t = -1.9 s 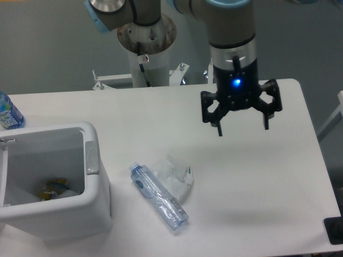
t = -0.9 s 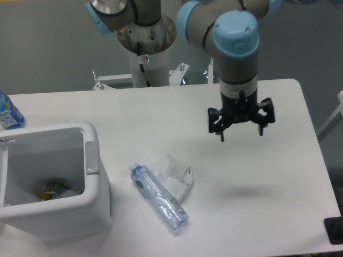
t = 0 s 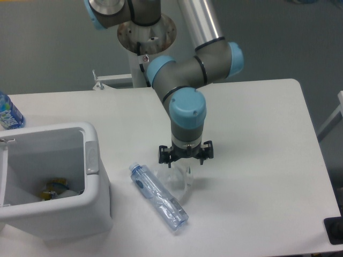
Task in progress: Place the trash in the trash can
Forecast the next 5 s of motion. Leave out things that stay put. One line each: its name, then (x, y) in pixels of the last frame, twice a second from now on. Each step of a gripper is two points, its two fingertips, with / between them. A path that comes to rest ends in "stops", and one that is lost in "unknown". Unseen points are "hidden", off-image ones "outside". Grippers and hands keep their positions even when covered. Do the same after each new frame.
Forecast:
crumpled white plastic wrapper: (173, 177) (174, 178) (183, 173) (196, 171) (146, 172) (96, 172) (79, 175) (73, 178) stops
gripper: (200, 162)/(171, 164) (188, 163)/(172, 164) (187, 159)/(187, 159) (224, 157)/(224, 157) (221, 155)/(221, 155) (130, 163)/(130, 163) (61, 155)/(56, 154) (94, 155)/(50, 141) (169, 165)/(129, 166) (200, 189)/(168, 196) (213, 203)/(185, 214)

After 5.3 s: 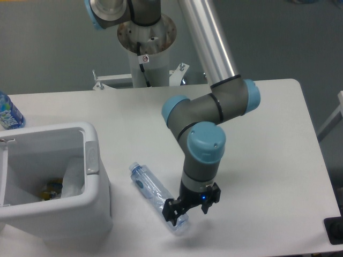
clear plastic bottle: (159, 198) (159, 198) (159, 198) (159, 197) (161, 195) (165, 193) (171, 190) (170, 184) (154, 170) (127, 165) (79, 180)
gripper: (205, 212)/(177, 223) (191, 214)/(163, 224) (190, 213)/(163, 223) (187, 213)/(161, 222) (183, 215)/(164, 222) (183, 216)/(165, 222) (185, 216)/(166, 221) (210, 208)/(185, 216) (211, 175)/(182, 181) (157, 181)/(125, 184) (99, 202)/(64, 203)

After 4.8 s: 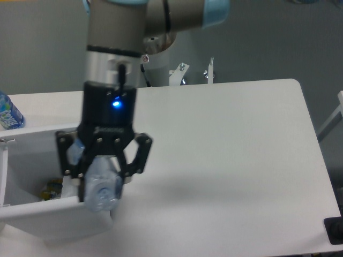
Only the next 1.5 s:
clear plastic bottle: (94, 174) (61, 188) (48, 195) (44, 196)
gripper: (122, 194)/(88, 196) (79, 204)/(37, 204) (104, 201)/(49, 201) (226, 167)/(179, 179)

